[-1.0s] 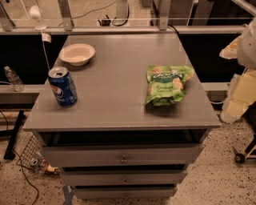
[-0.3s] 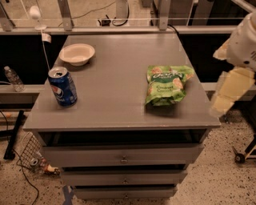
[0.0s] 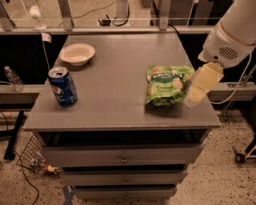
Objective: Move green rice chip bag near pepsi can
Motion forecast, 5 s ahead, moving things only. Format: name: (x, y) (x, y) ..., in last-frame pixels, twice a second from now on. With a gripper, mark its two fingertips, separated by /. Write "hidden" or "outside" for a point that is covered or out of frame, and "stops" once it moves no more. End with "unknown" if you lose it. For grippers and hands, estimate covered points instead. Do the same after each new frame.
green rice chip bag: (167, 84) (167, 84) (167, 84) (167, 84) (167, 85) (168, 85) (169, 85) (168, 85) (165, 78) (156, 63) (152, 58)
robot gripper: (189, 104)/(199, 58) (167, 97)/(187, 60) (151, 92)/(182, 61) (150, 88)/(189, 66) (151, 92)/(188, 78) (157, 91)/(183, 80) (160, 91)/(180, 81) (160, 90)/(179, 81) (158, 82)/(174, 73) (150, 68)/(165, 59) (146, 64)/(161, 54)

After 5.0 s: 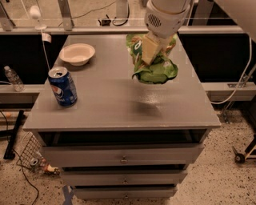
green rice chip bag: (152, 58) (135, 69) (118, 80) (108, 84) (102, 87) (101, 88) stops
robot gripper: (146, 64)/(161, 54) (131, 74)/(143, 64) (115, 84)/(124, 74) (106, 88)/(114, 77) (100, 90)/(108, 79) (99, 91)/(108, 80) (98, 91)/(107, 80) (95, 94)/(107, 75) (88, 100)/(110, 62) (93, 97)/(113, 56) (111, 88)/(133, 47)

